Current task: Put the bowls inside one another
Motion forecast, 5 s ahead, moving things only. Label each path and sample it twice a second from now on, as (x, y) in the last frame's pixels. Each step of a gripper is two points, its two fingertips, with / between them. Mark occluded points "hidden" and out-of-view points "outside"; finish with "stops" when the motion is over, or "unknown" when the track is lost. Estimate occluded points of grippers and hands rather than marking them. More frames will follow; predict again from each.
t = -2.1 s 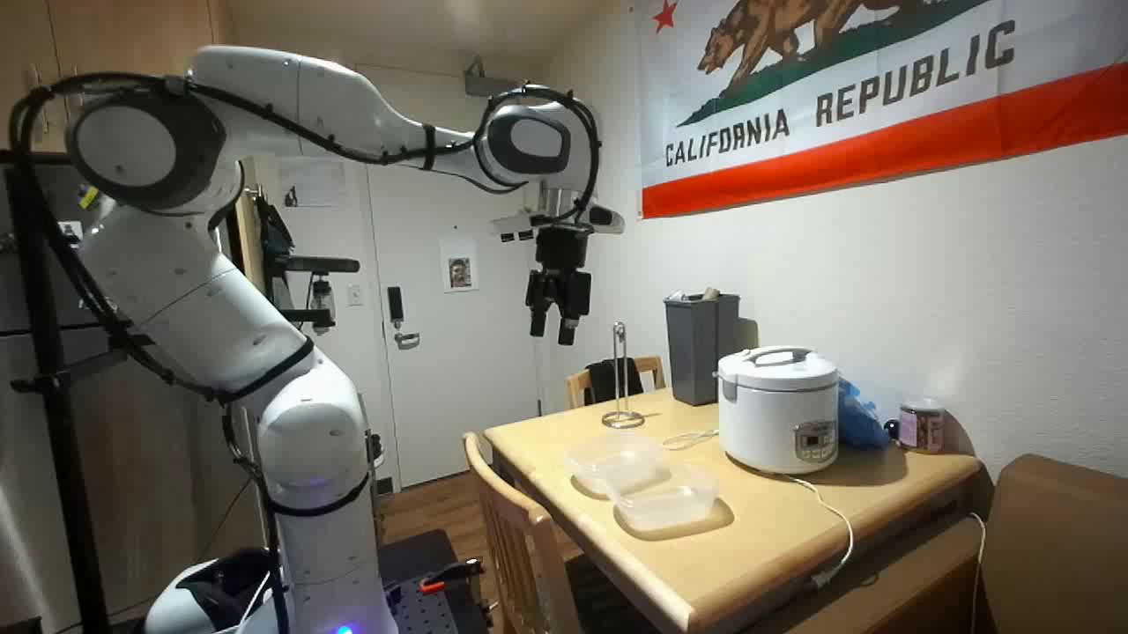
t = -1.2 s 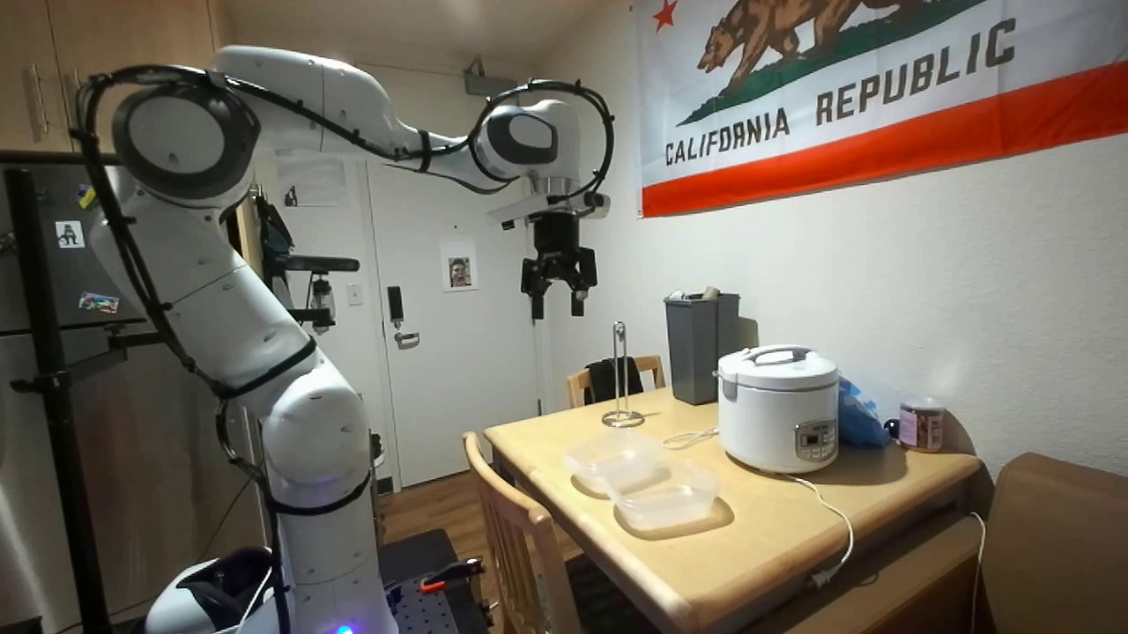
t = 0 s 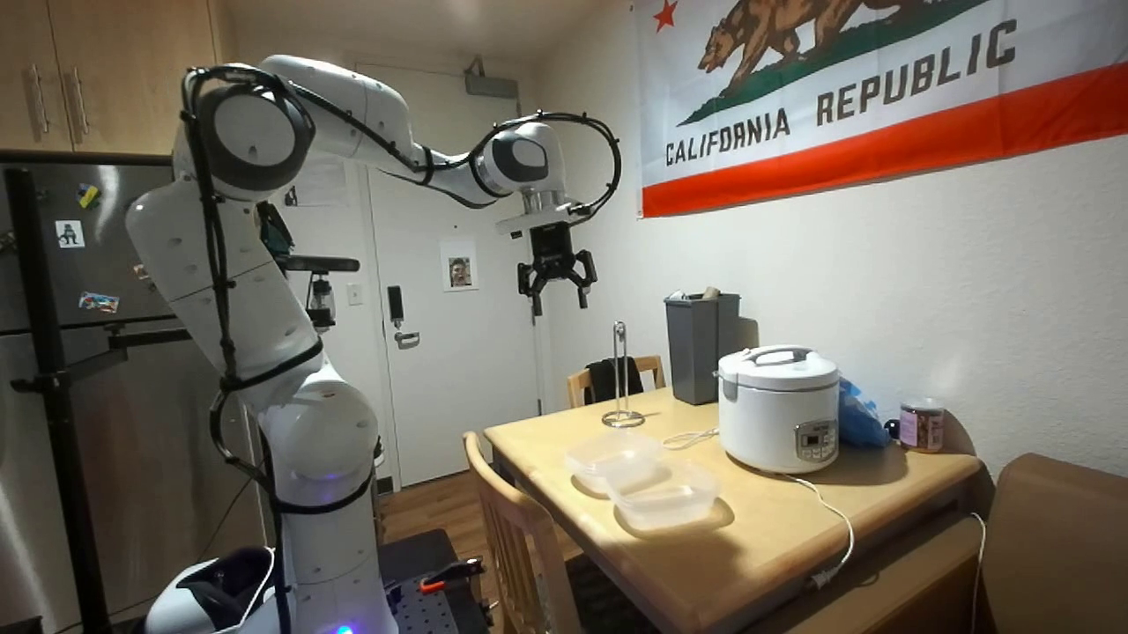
gripper: (583, 309)/(541, 316) (579, 323)/(538, 326) (585, 328)/(544, 331) (578, 356)/(540, 349) (590, 386)/(557, 378) (587, 400)/(555, 394) (597, 411)/(564, 403) (613, 437)/(581, 427) (630, 445)/(598, 434) (635, 446)/(604, 435) (645, 448)/(615, 437)

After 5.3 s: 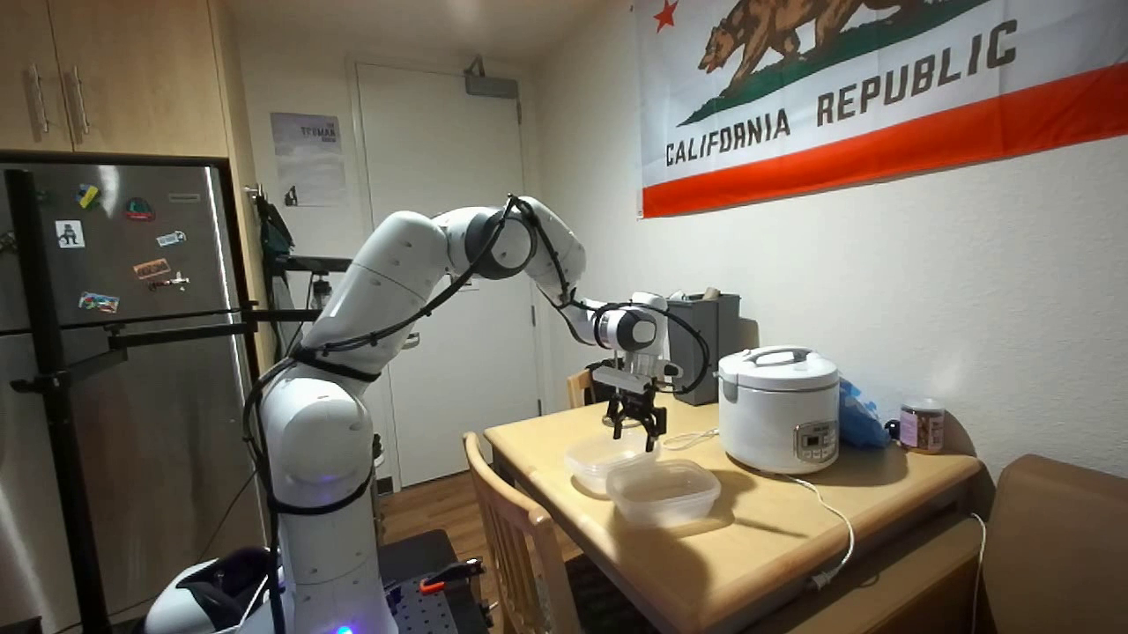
clear plastic container: (613, 461) (613, 461) (611, 461) (605, 461) (606, 460) (598, 453) (596, 449) (596, 449) (597, 448) (594, 442) (587, 417)
gripper: (648, 451)/(618, 439) (646, 459)/(616, 447) (643, 457)/(624, 450) (637, 455)/(634, 454) (637, 453)/(634, 452) (629, 442)/(627, 441) (626, 439)/(624, 438) (627, 440)/(624, 439) (625, 440)/(624, 439) (624, 433)/(622, 432) (618, 411)/(616, 410)

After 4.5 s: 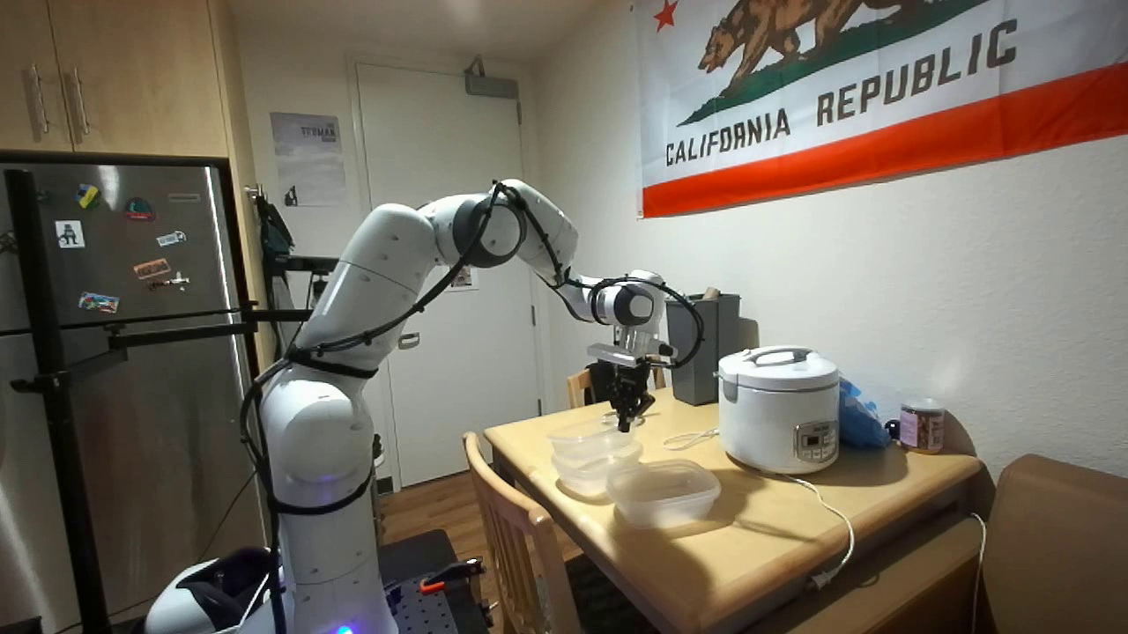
clear plastic container: (594, 442) (588, 419) (612, 437) (628, 449) (629, 451) (642, 453) (648, 464) (660, 480) (666, 493) stops
gripper: (624, 432)/(622, 431) (618, 411)/(616, 410) (644, 431)/(642, 430) (662, 444)/(660, 443) (663, 445)/(661, 444) (673, 447)/(671, 446) (681, 463)/(680, 462) (693, 480)/(691, 478) (692, 496)/(690, 494) (694, 498)/(685, 487) (667, 467)/(646, 445)

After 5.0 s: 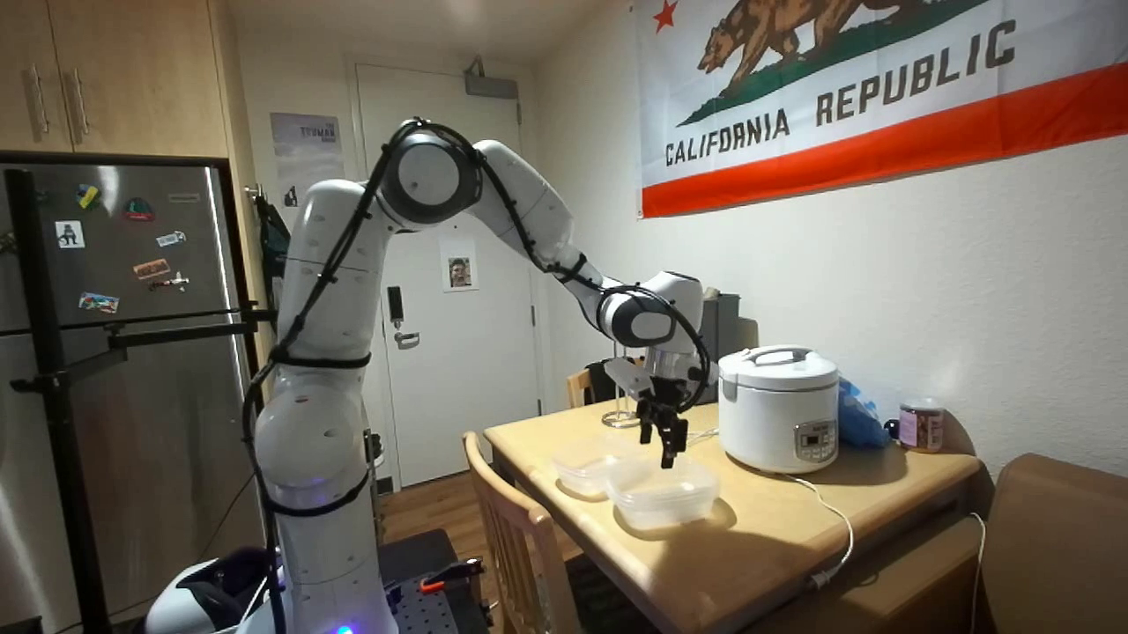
gripper: (667, 467)/(646, 445) (645, 420)/(619, 408) (656, 413)/(623, 407) (658, 427)/(622, 422) (658, 447)/(622, 439) (658, 453)/(623, 443) (655, 444)/(620, 435) (653, 450)/(618, 441) (657, 455)/(622, 445) (656, 457)/(621, 447) (649, 451)/(615, 441)

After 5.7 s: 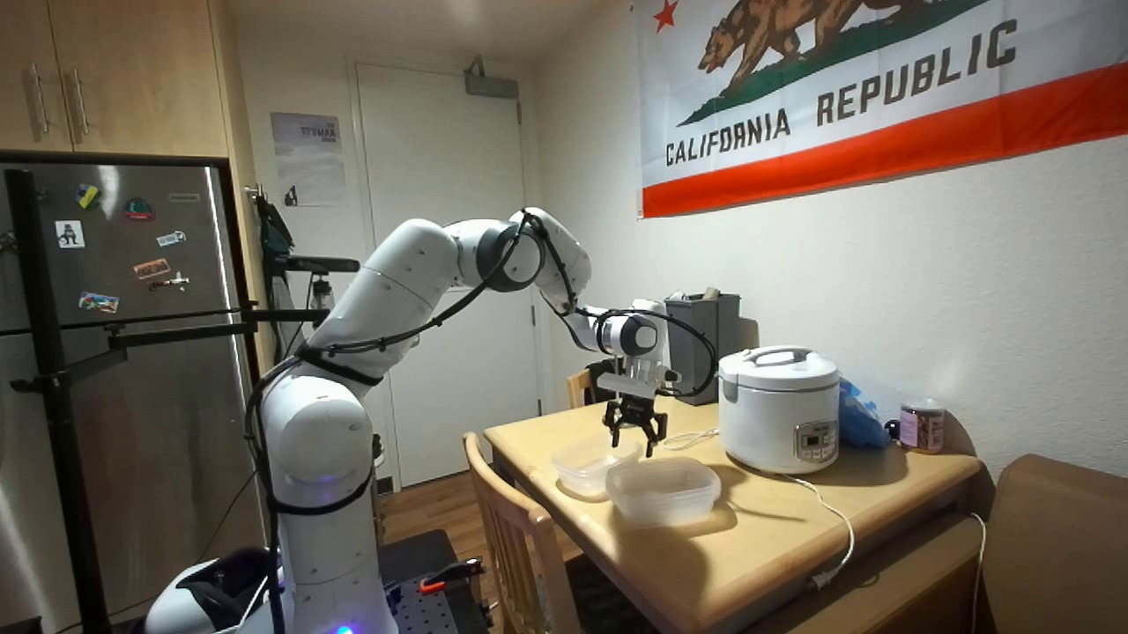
clear plastic container: (599, 467) (599, 467) (596, 467) (596, 467) (597, 467) (598, 467) (598, 467) (596, 467) (593, 465) (589, 462) (583, 450)
gripper: (648, 456)/(616, 447) (637, 460)/(624, 456) (632, 459)/(629, 458) (633, 460)/(630, 459) (637, 462)/(625, 458) (636, 461)/(626, 458) (636, 460)/(624, 456) (634, 457)/(625, 455) (630, 457)/(628, 456) (626, 451)/(623, 450) (617, 438)/(615, 438)

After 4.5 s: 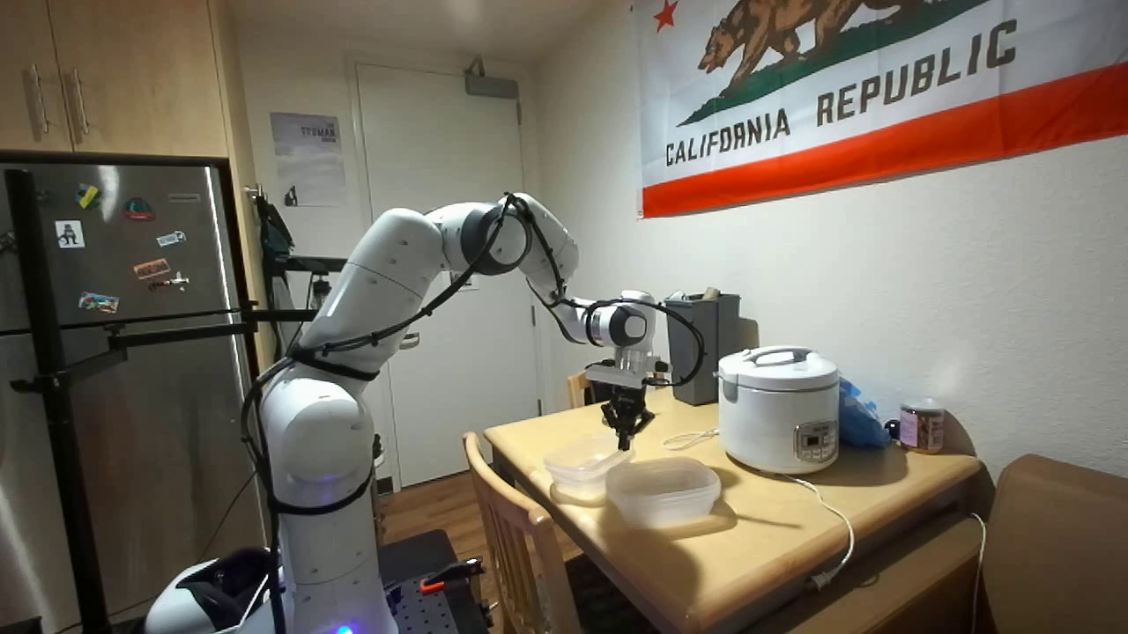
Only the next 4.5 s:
clear plastic container: (589, 461) (583, 449) (586, 431) (600, 418) (617, 424) (626, 443) (638, 457) (643, 461) stops
gripper: (625, 450)/(623, 449) (617, 437)/(615, 437) (622, 415)/(620, 415) (639, 401)/(637, 401) (655, 419)/(653, 418) (660, 444)/(659, 442) (670, 463)/(669, 461) (681, 471)/(680, 469) (686, 473)/(685, 471) (677, 460)/(675, 459)

